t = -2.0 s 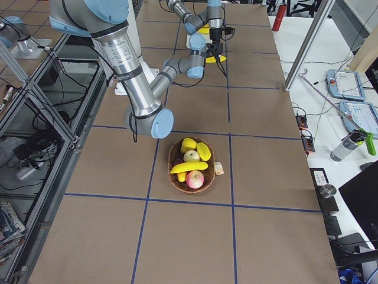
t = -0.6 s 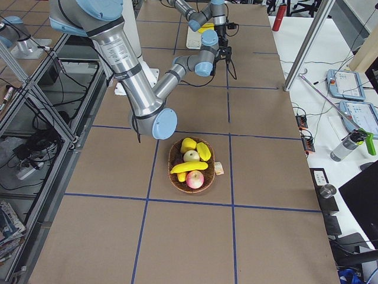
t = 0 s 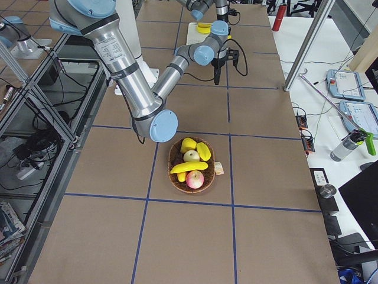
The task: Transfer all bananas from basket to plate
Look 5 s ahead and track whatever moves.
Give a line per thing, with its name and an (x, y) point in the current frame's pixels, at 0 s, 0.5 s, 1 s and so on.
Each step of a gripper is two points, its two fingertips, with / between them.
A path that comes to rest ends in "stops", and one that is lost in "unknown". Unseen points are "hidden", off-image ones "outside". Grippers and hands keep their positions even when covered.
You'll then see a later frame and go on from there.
robot's left gripper: (223, 39)/(225, 40) (213, 32)/(215, 34) (210, 30)/(212, 32) (211, 32)/(213, 33) (212, 30)/(215, 32) (213, 26)/(218, 30) (216, 17)/(221, 20) stops
robot's right gripper: (217, 72)/(217, 84) (220, 84)/(221, 95) (219, 89)/(221, 101) (219, 89)/(221, 101) (219, 89)/(221, 101) (219, 89)/(221, 101) (217, 92)/(220, 104) (204, 113)/(208, 125) (189, 140)/(194, 154) (184, 156)/(189, 171) (182, 162)/(186, 175)

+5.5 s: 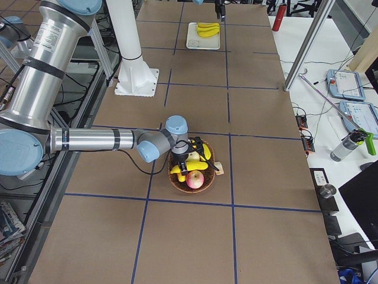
yellow banana: (189, 167) (194, 156) (199, 146) (208, 132) (219, 114) (218, 94) (217, 75) (216, 61) (216, 60) stops
robot's left gripper: (218, 18)/(222, 21) (218, 18)/(222, 21) (218, 19)/(221, 21) (218, 20)/(222, 23) (218, 28)/(222, 30) (217, 37)/(223, 39) (217, 48)/(224, 48) (217, 54)/(223, 54) (216, 58)/(223, 58) (217, 60)/(223, 60) (218, 61)/(221, 61)
robot's right gripper: (181, 162)/(184, 174) (182, 162)/(184, 169) (186, 149)/(189, 156) (201, 132)/(203, 139) (212, 103)/(213, 109) (210, 76)/(210, 83) (207, 64)/(207, 70) (205, 59)/(205, 65) (204, 58)/(204, 64) stops

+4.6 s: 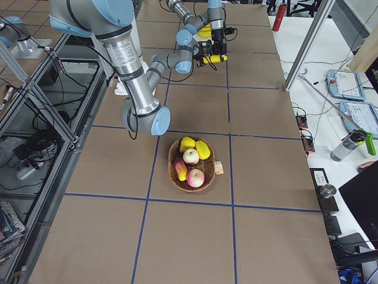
yellow banana: (215, 59) (216, 58) (217, 57) hidden hidden hidden (209, 37) stops
robot's left gripper: (217, 61)/(222, 61) (218, 61)/(221, 61) (220, 59)/(223, 59) (222, 54)/(226, 55) (227, 40)/(231, 40) (220, 33)/(223, 34) (214, 32)/(217, 33) (214, 30)/(219, 32) (215, 20)/(221, 23) (219, 5)/(220, 10) outside
robot's right gripper: (204, 58)/(204, 63) (204, 54)/(204, 62) (208, 53)/(207, 66) (214, 64)/(212, 76) (216, 69)/(214, 81) (218, 78)/(218, 89) (218, 81)/(218, 91) (218, 81)/(218, 92) (220, 83)/(220, 94) (222, 99)/(225, 111) (218, 126)/(224, 141)

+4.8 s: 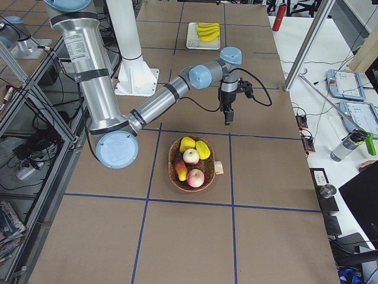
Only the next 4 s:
robot's left gripper: outside/(217, 4) outside outside outside outside stops
robot's right gripper: (222, 111)/(226, 124) (210, 144)/(217, 161) (193, 176)/(199, 196) (193, 183)/(195, 205) stops

